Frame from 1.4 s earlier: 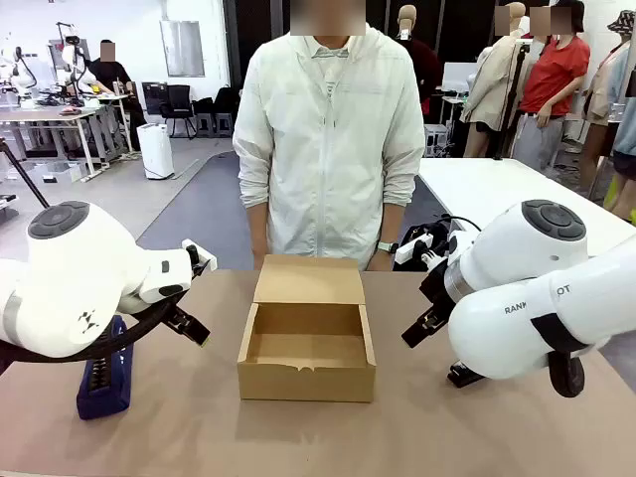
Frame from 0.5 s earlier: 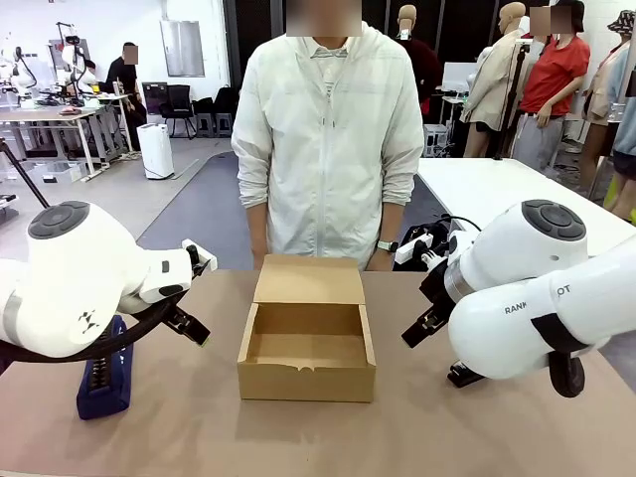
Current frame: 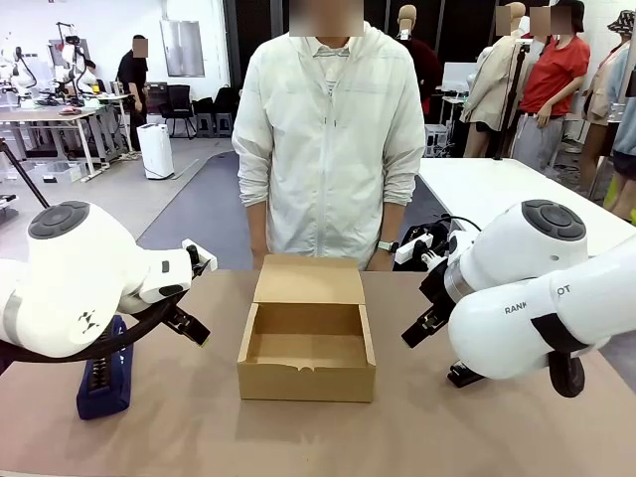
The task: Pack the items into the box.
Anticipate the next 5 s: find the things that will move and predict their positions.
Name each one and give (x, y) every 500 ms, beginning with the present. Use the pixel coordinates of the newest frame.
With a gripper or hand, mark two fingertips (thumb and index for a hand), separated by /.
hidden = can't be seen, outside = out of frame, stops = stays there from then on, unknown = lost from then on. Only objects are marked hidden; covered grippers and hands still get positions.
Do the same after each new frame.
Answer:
hand on the left: (266, 277)/(261, 289) (266, 277)/(261, 289) (266, 277)/(261, 289) (266, 277)/(261, 289) (266, 277)/(261, 289) (250, 252)/(241, 256) (193, 263)/(153, 274) (171, 281)/(124, 296) (169, 285)/(124, 300) (174, 281)/(133, 296) (218, 268)/(200, 274)
hand on the right: (368, 276)/(373, 288) (367, 277)/(372, 288) (367, 277)/(372, 288) (367, 277)/(372, 288) (367, 277)/(372, 288) (371, 277)/(376, 288) (383, 276)/(388, 287) (368, 275)/(373, 287) stops
robot's left gripper: (204, 341)/(172, 320) (204, 341)/(172, 320) (204, 341)/(172, 320) (208, 346)/(176, 327) (99, 242)/(76, 267) outside outside outside (27, 253)/outside (88, 277)/(30, 281) (99, 273)/(43, 282)
robot's right gripper: (439, 318)/(408, 341) (439, 318)/(408, 341) (439, 318)/(408, 341) (445, 316)/(412, 337) (561, 271)/(529, 244) outside outside outside stops

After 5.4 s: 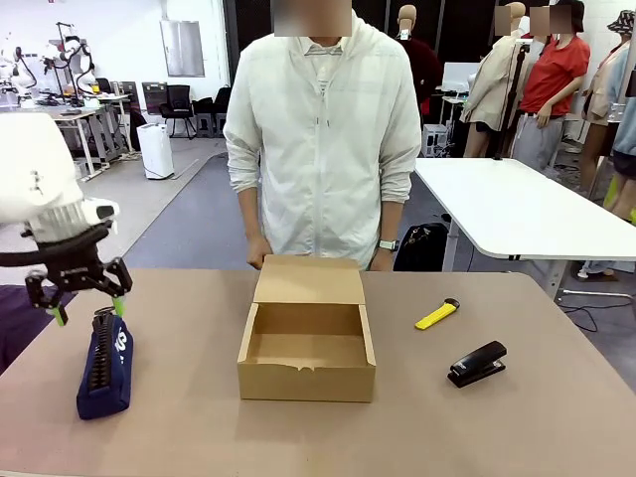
navy blue pencil case: (105, 366) (105, 366) (107, 366) (107, 365) (75, 322) (42, 279) (44, 271) (150, 275) (289, 278) (292, 279) (310, 304)
hand on the left: (266, 266)/(258, 269) (244, 275)/(236, 283) (268, 275)/(262, 285) (260, 276)/(254, 286) stops
hand on the right: (371, 275)/(376, 287) (382, 272)/(387, 284) stops
robot's left gripper: (118, 313)/(66, 321) (134, 358)/(85, 369) (131, 364)/(96, 372) (119, 368)/(108, 370) (112, 361)/(108, 362) (54, 282)/(51, 282) (45, 280)/(42, 280) (193, 271)/(191, 270) (287, 290)/(287, 288) (289, 288)/(290, 286) (307, 307)/(308, 305)

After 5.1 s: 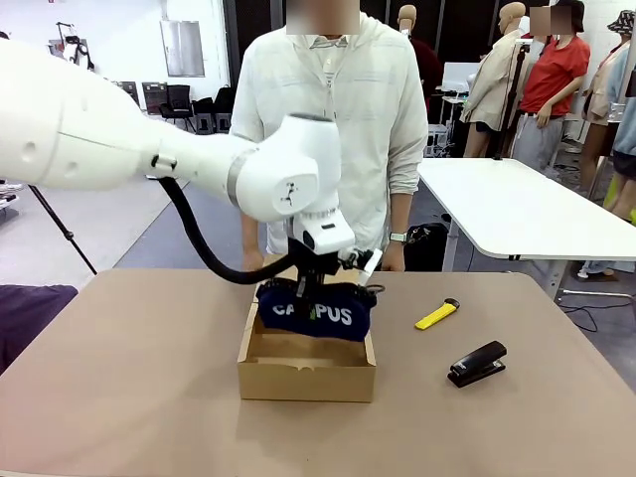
navy blue pencil case: (315, 310) (313, 334) (311, 348) stops
hand on the right: (381, 270)/(386, 282) (381, 270)/(386, 282) (381, 270)/(386, 282) (382, 271)/(387, 283) (384, 271)/(389, 283) (384, 271)/(389, 283) (384, 271)/(389, 282) (379, 265)/(387, 270) (386, 252)/(398, 257) (394, 264)/(419, 277) (399, 268)/(429, 285)
robot's left gripper: (311, 317)/(312, 315) (306, 355)/(307, 353) (309, 360)/(311, 355) (309, 358)/(317, 343) (286, 305)/(293, 288) (133, 281)/(132, 283) (19, 289)/(8, 317) (46, 304)/(40, 325) (41, 305)/(35, 325) stops

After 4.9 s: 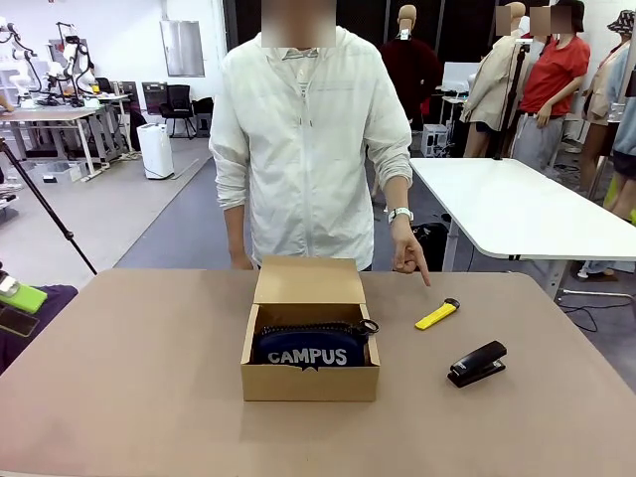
hand on the left: (251, 279)/(245, 289) (254, 279)/(248, 289) (259, 279)/(253, 289) (265, 278)/(259, 288) (271, 278)/(265, 288) (276, 276)/(270, 287) (269, 277)/(263, 288) (263, 278)/(257, 288) stops
hand on the right: (399, 268)/(429, 285) (399, 267)/(429, 284) (400, 266)/(427, 284) (387, 267)/(402, 281) (381, 272)/(388, 282) (387, 277)/(393, 288) (381, 278)/(386, 289) stops
robot's right gripper: outside (623, 259)/(588, 222) (541, 279)/(497, 276) (530, 280)/(488, 278) (491, 291)/(449, 293) (462, 304)/(423, 306) (462, 302)/(424, 304) (461, 304)/(424, 307) (461, 302)/(445, 320) (452, 300)/(467, 325) (437, 300)/(463, 324)

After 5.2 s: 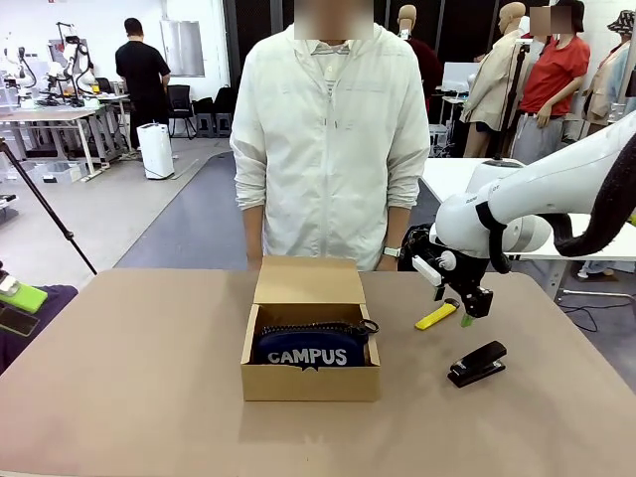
yellow utility knife: (437, 314) (437, 314) (437, 314) (437, 314) (435, 313) (433, 313) (443, 306) (474, 298) (510, 290) (495, 287) (380, 291)
robot's right gripper: (439, 300)/(464, 324) (428, 295)/(456, 317) (423, 302)/(453, 319) (422, 305)/(451, 322) (428, 310)/(443, 319) (431, 312)/(440, 317) (438, 309)/(446, 314) (479, 278)/(488, 284) (504, 289)/(512, 296) (489, 286)/(497, 293) (380, 291)/(382, 299)

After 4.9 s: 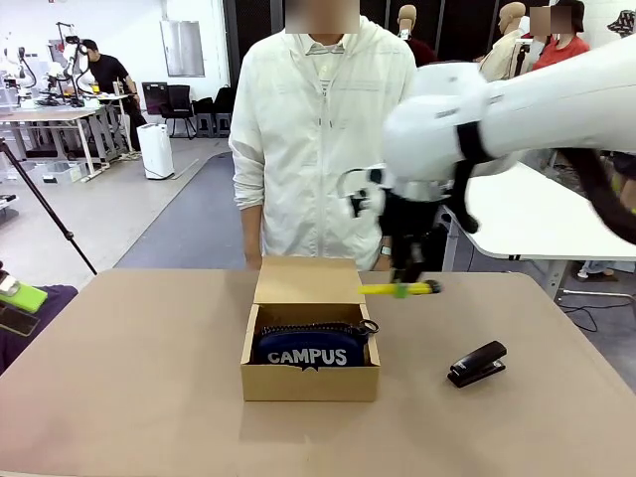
yellow utility knife: (399, 288) (304, 300) (303, 299) (305, 320) (305, 328) stops
hand on the left: (262, 278)/(256, 288) (262, 278)/(256, 288) (262, 278)/(256, 288) (263, 278)/(257, 288) (263, 278)/(257, 288) (263, 278)/(257, 288) (262, 278)/(256, 288) (263, 276)/(257, 286) (267, 234)/(264, 240) (269, 127)/(274, 120) (295, 281)/(283, 295)
hand on the right: (373, 277)/(378, 288) (374, 278)/(379, 289) (374, 278)/(379, 289) (374, 278)/(379, 289) (375, 278)/(380, 289) (374, 278)/(379, 289) (373, 278)/(378, 289) (372, 275)/(377, 286) (372, 238)/(377, 243) (371, 146)/(369, 136) (314, 277)/(329, 294)
robot's right gripper: (406, 287)/(409, 295) (302, 299)/(304, 308) (301, 298)/(303, 307) (304, 323)/(304, 333) (307, 312)/(308, 335) (318, 301)/(319, 330) (401, 270)/(398, 275) (529, 300)/(529, 285) (532, 298)/(531, 280) stops

